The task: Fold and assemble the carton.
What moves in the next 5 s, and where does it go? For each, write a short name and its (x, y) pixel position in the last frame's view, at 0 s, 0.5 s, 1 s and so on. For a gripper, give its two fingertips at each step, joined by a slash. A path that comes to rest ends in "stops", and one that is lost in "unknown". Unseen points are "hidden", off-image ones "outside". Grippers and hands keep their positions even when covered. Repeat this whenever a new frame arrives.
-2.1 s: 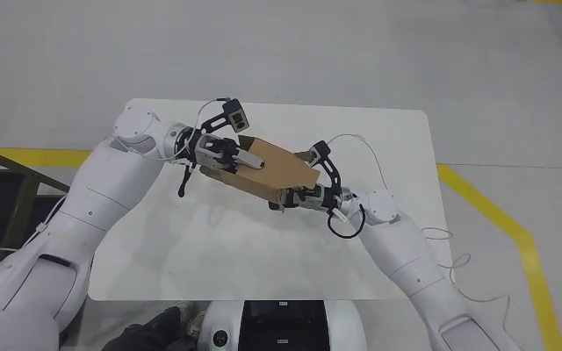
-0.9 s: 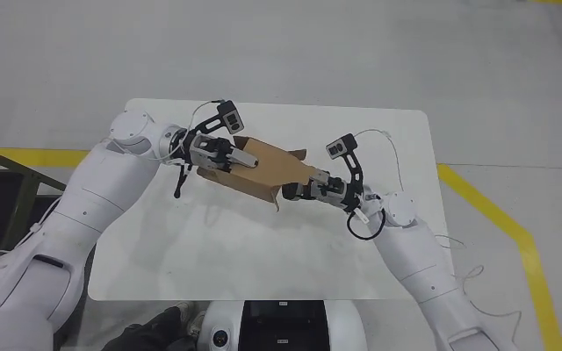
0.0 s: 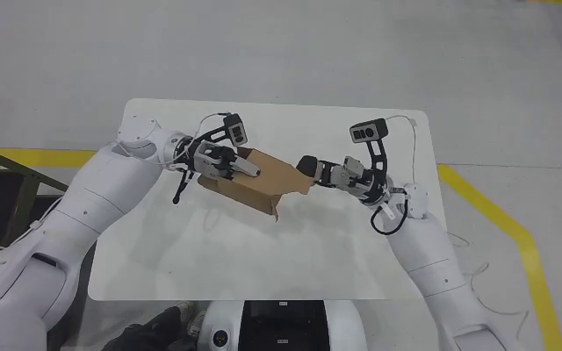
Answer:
brown cardboard carton: (251, 181) (254, 179) (250, 170) (249, 150) (250, 148) (252, 157) (253, 165) (252, 170) (250, 174) (249, 180) (247, 181)
robot's left gripper: (261, 175)/(261, 174) (264, 172)/(264, 171) (263, 169)/(263, 169) (256, 137)/(256, 137) (262, 138)/(262, 138) (256, 153)/(256, 153) (262, 163)/(262, 163) (260, 162)/(260, 162) (260, 168)/(260, 167) (259, 175)/(259, 175) (257, 177)/(257, 176)
robot's right gripper: (349, 162)/(297, 167) (345, 172)/(288, 180) (342, 170)/(285, 179) (351, 181)/(288, 190) (322, 182)/(268, 190) (330, 173)/(279, 178) (327, 170)/(276, 178) (344, 164)/(288, 171) (359, 152)/(313, 149) (321, 166)/(315, 137) (312, 178)/(312, 141)

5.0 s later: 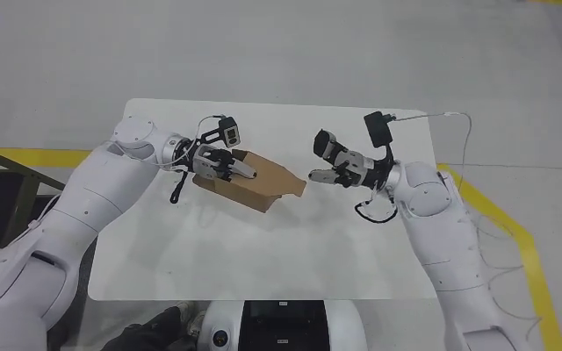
brown cardboard carton: (247, 181) (246, 180) (244, 180) (243, 180) (241, 178) (237, 173) (236, 169) (243, 174) (249, 178) stops
robot's left gripper: (257, 177)/(257, 176) (257, 177)/(257, 176) (258, 175)/(258, 175) (259, 177)/(259, 176) (260, 178)/(260, 178) (259, 179)/(259, 178) (257, 167)/(257, 167) (259, 176)/(259, 175) (250, 182)/(258, 184) (262, 173)/(301, 181) (269, 144)/(289, 134)
robot's right gripper: (312, 178)/(312, 141) (289, 193)/(300, 149) (282, 196)/(295, 152) (278, 193)/(296, 148) (273, 193)/(293, 147) (274, 191)/(294, 145) (289, 202)/(305, 152) (300, 213)/(314, 160) (309, 215)/(326, 164) (314, 216)/(330, 166) (311, 221)/(325, 168)

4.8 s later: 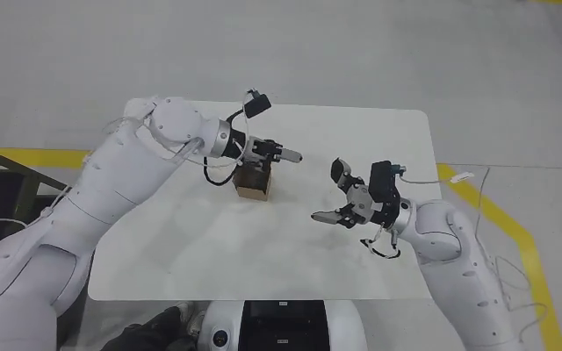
brown cardboard carton: (252, 179) (252, 179) (252, 179) (252, 179) (252, 179) (260, 162) (263, 158) (263, 158) (269, 155) (287, 145) (288, 145)
robot's left gripper: (269, 162)/(302, 158) (238, 111)/(243, 103) (202, 108)/(214, 127) (186, 108)/(197, 130) stops
robot's right gripper: (313, 220)/(328, 167) (307, 221)/(319, 169) (292, 218)/(305, 170) (257, 221)/(276, 175) (235, 253)/(247, 203) (244, 216)/(264, 184) (263, 185)/(289, 158) (238, 217)/(257, 183) (239, 198)/(261, 170) (267, 173)/(295, 152) (271, 162)/(306, 142)

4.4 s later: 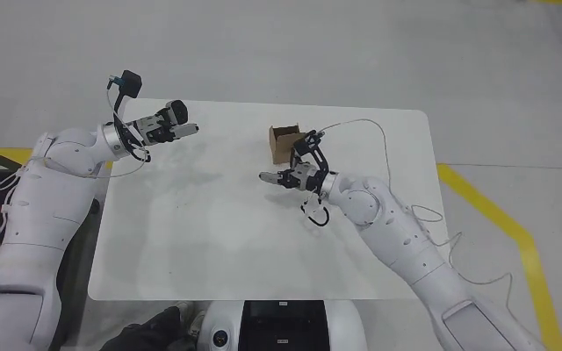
brown cardboard carton: (287, 145) (287, 145) (288, 145) (289, 143) (296, 140) (302, 138) (304, 137) (309, 140) (313, 144) (307, 143) (303, 150)
robot's right gripper: (260, 178)/(287, 156) (273, 164)/(305, 144) (276, 150)/(316, 135) (275, 141)/(318, 129) (299, 139)/(342, 132) (292, 151)/(333, 137) (297, 140)/(337, 132) (326, 139)/(343, 137) (320, 141)/(338, 138) (325, 139)/(328, 138) (321, 143)/(322, 143)

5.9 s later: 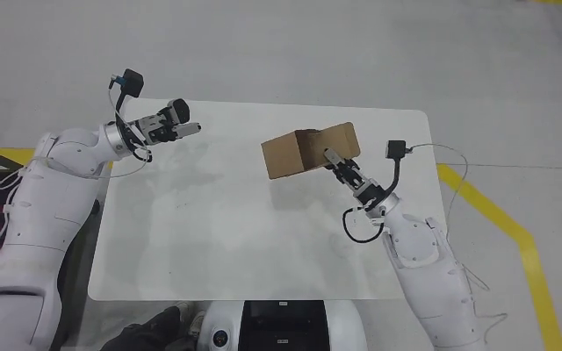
brown cardboard carton: (305, 152) (307, 154) (305, 157) (302, 161) (299, 165) (294, 171) (288, 173) (283, 173) (282, 172) stops
robot's left gripper: (187, 107)/(199, 129) (214, 128)/(220, 165) (237, 147)/(243, 193) (240, 145)/(246, 195) (246, 146)/(254, 207) (249, 149)/(256, 209) (255, 156)/(262, 212) (257, 154)/(263, 210) (261, 158)/(266, 205) (262, 164)/(267, 200) (261, 164)/(266, 201)
robot's right gripper: (325, 150)/(325, 150) (325, 158)/(325, 158) (319, 167)/(318, 168) (315, 167)/(315, 167) (317, 173)/(317, 173) (310, 182)/(310, 182) (303, 180)/(303, 180) (301, 179)/(301, 179) (299, 178)/(299, 178) (298, 177)/(298, 177) (309, 172)/(301, 182)

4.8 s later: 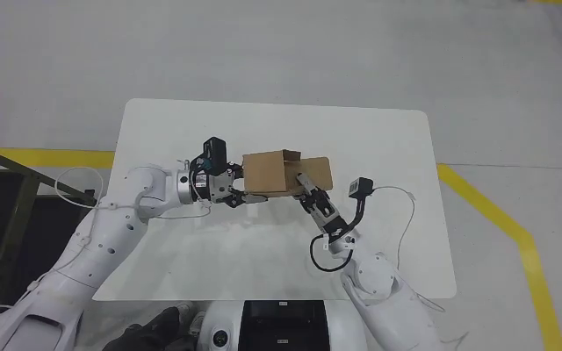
brown cardboard carton: (280, 174) (278, 177) (283, 190) (288, 203) (291, 210) (292, 215) (292, 217) (292, 217) (292, 218) (292, 217) (295, 214)
robot's left gripper: (262, 164)/(266, 201) (259, 168)/(263, 203) (266, 178)/(268, 215) (270, 186)/(269, 224) (274, 193)/(272, 231) (278, 198)/(274, 236) (279, 200)/(275, 239) (278, 199)/(273, 238) (279, 200)/(274, 239) (278, 198)/(272, 241) (274, 184)/(266, 244)
robot's right gripper: (299, 174)/(296, 180) (348, 170)/(333, 174) (329, 178)/(329, 178) (304, 205)/(304, 205) (288, 212)/(288, 212) (278, 217)/(278, 217) (270, 217)/(270, 217) (277, 213)/(277, 213) (266, 216)/(266, 216) (270, 215)/(270, 215) (273, 210)/(273, 210)

